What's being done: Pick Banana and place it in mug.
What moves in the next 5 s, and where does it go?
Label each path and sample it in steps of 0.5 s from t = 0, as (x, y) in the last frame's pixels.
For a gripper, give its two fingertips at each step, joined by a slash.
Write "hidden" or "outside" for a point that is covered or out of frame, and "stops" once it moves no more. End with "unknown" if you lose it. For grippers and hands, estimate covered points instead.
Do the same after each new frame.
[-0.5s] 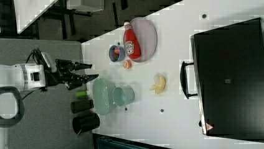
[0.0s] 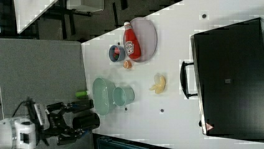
peeled toy banana: (159, 84) (159, 84) (159, 84) (159, 84) (160, 83) (161, 83) (156, 84) (133, 89) (111, 94) (100, 97) (111, 97)
black robot gripper: (90, 130)/(80, 106) (120, 115)/(109, 98) (150, 101)/(139, 90) (160, 94)/(149, 87) (163, 91)/(153, 86) (164, 89)/(157, 86) (159, 91)/(154, 88) (136, 96)/(130, 93) (114, 102)/(107, 97) (103, 105)/(96, 99) (112, 104)/(106, 98)

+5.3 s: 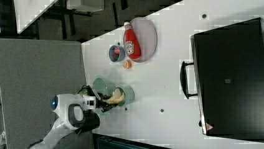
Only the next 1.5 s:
black robot gripper: (118, 104)/(111, 97) (109, 101)/(101, 90) (100, 98)/(91, 82) (92, 95)/(82, 75)

